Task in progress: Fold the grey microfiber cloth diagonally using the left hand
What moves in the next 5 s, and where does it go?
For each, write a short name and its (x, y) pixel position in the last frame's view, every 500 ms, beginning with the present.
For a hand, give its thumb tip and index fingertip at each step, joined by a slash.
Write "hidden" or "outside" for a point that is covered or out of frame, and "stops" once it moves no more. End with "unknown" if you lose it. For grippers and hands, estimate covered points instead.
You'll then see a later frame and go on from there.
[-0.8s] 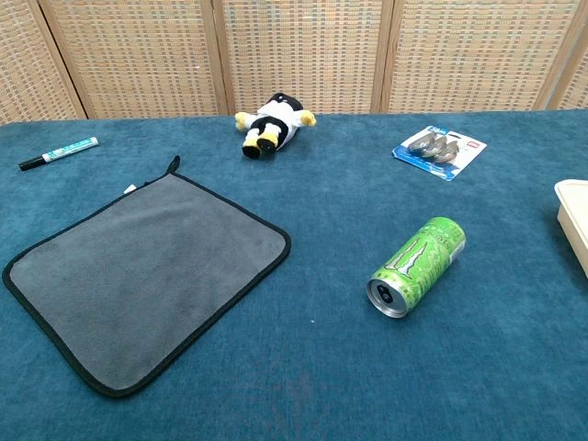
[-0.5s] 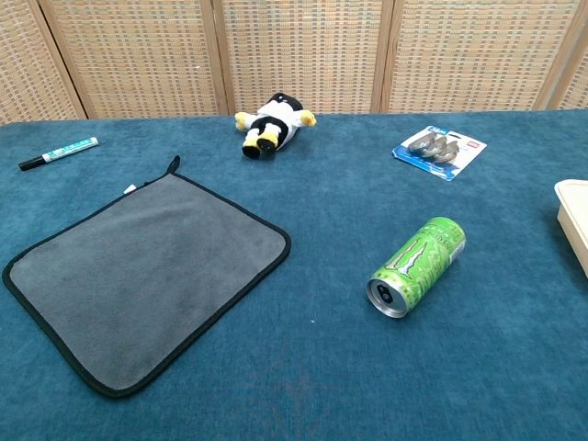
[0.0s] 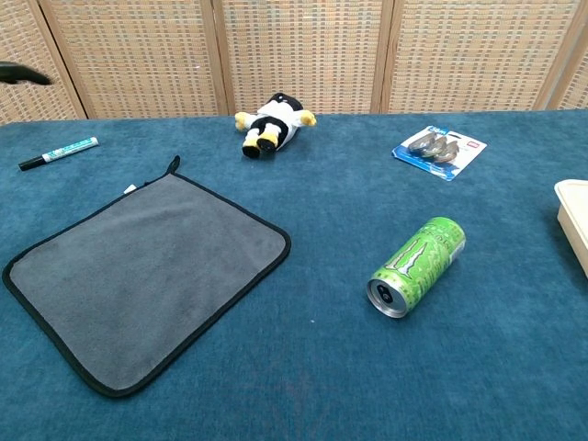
grey and green microfiber cloth: (143, 273) (143, 273) (143, 273) (143, 273) (143, 273) (143, 273) (143, 273) (142, 273) (133, 276) (119, 286) (112, 292)
five-fingered robot hand: (0, 119)/(51, 83) (145, 165)/(182, 137) (217, 199)/(245, 179) (228, 212)/(249, 197) (226, 215)/(240, 202) (225, 216)/(232, 203) (227, 214)/(230, 203) (218, 212)/(220, 201) (168, 224)/(172, 211) (105, 253)/(111, 236) (83, 275)/(93, 252)

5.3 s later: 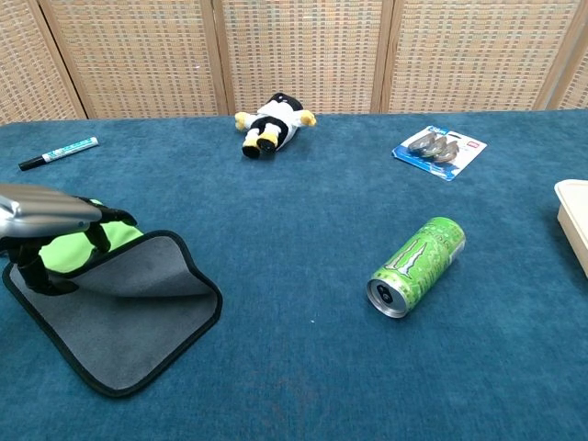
five-fingered robot hand: (77, 288)/(90, 261) (59, 299)/(73, 272) (56, 305)/(71, 278) (49, 311)/(77, 276) (54, 305)/(123, 244) (101, 279)/(171, 228) (127, 299)/(169, 276) (128, 292)/(145, 282) (114, 314)/(145, 296) (100, 353)/(176, 298) (91, 381)/(193, 292)

